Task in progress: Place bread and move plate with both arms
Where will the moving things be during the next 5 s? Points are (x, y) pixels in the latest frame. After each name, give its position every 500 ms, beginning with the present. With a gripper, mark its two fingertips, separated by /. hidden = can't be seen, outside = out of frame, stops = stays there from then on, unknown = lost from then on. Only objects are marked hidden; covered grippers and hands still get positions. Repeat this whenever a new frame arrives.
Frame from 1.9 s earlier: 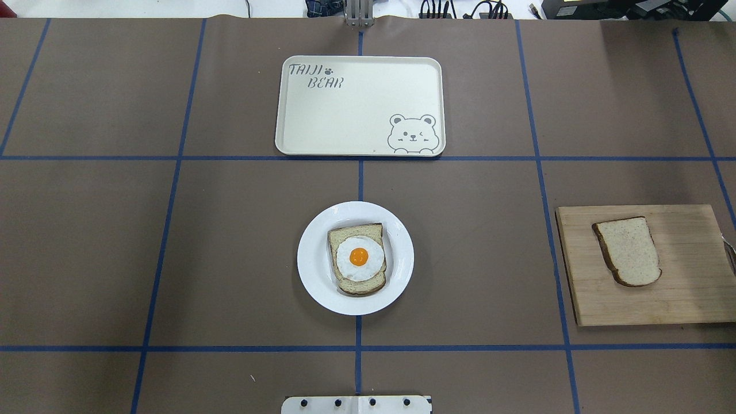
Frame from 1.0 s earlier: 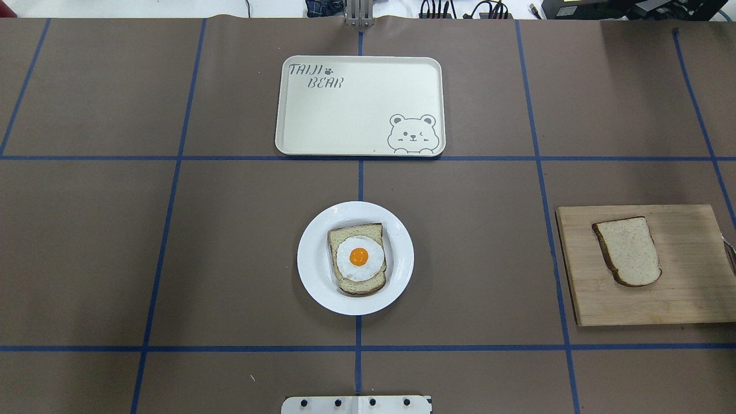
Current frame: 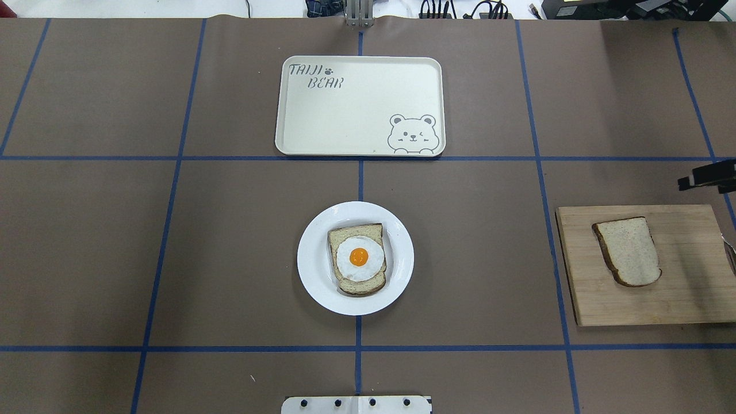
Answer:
plain bread slice: (628, 251) (628, 251) (628, 251) (628, 251) (624, 253) (632, 250) (635, 241) (606, 208) (514, 184) (412, 210) (366, 240)
robot's right gripper: (680, 185)/(717, 188) (646, 210)/(675, 214) (636, 227)/(661, 228) (630, 235)/(649, 235) (636, 238)/(642, 238) (638, 240)/(642, 240) (660, 227)/(662, 227) (630, 193)/(632, 194) (534, 163)/(536, 164) (423, 199)/(426, 200) (383, 227)/(385, 228)

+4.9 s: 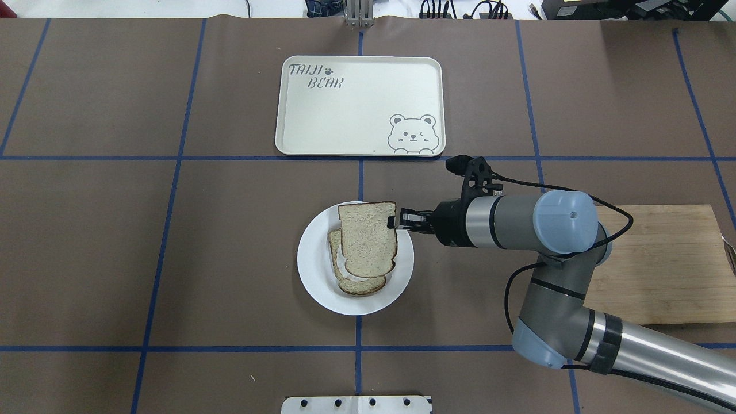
plain bread slice: (368, 238) (361, 246) (354, 255) (350, 259) stops
robot's left gripper: outside outside outside outside outside outside outside outside (104, 165)/(136, 166) (201, 220)/(231, 216) (265, 254)/(292, 248)
robot's right gripper: (389, 223)/(392, 223) (376, 238)/(379, 238) (373, 237)/(385, 238) (395, 182)/(429, 190) (487, 107)/(524, 121) (648, 130)/(690, 125) outside outside stops

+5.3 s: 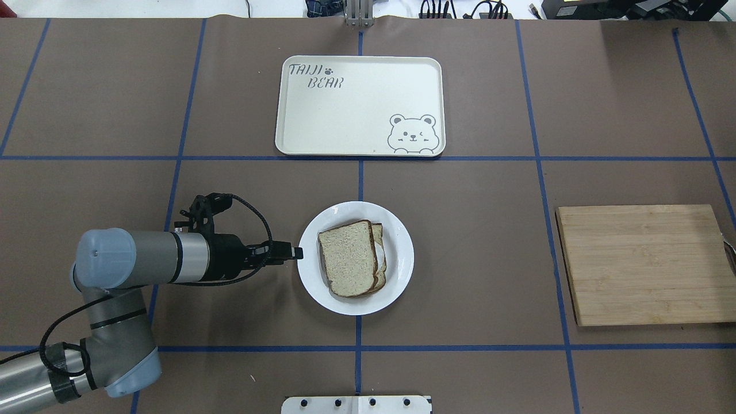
plain bread slice: (348, 258) (348, 258) (349, 258) (351, 258) (358, 259) (371, 256) (383, 223) (382, 170) (359, 112) (355, 97) (356, 98)
white round plate: (355, 258) (355, 258) (356, 258) (359, 258) (365, 258) (375, 256) (388, 225) (386, 172) (362, 113) (357, 99) (358, 98)
bread slice with fried egg: (358, 259) (358, 259) (358, 259) (361, 259) (366, 260) (378, 257) (390, 226) (389, 173) (365, 114) (358, 100) (359, 100)
robot's left gripper: (284, 258)/(303, 253) (296, 260)/(310, 255) (303, 267)/(313, 264) (309, 272)/(316, 270) (318, 272)/(321, 271) (329, 272)/(330, 271) (348, 249)/(349, 248) (352, 201)/(353, 200) (339, 151)/(340, 149) (340, 132)/(341, 130) (352, 129)/(352, 127)

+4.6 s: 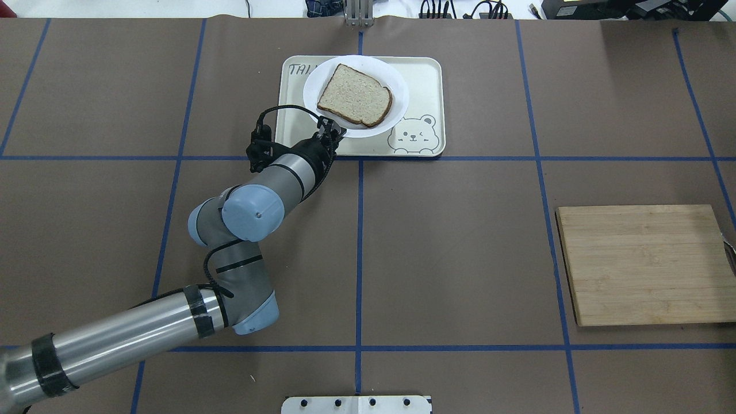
robot's left gripper: (343, 131)/(343, 129) (352, 129)/(352, 127) (350, 138)/(354, 120) (344, 161)/(359, 124) (337, 183)/(365, 153) (281, 192)/(323, 191) (218, 178)/(264, 194) (113, 133)/(161, 156) outside/(7, 128) outside outside

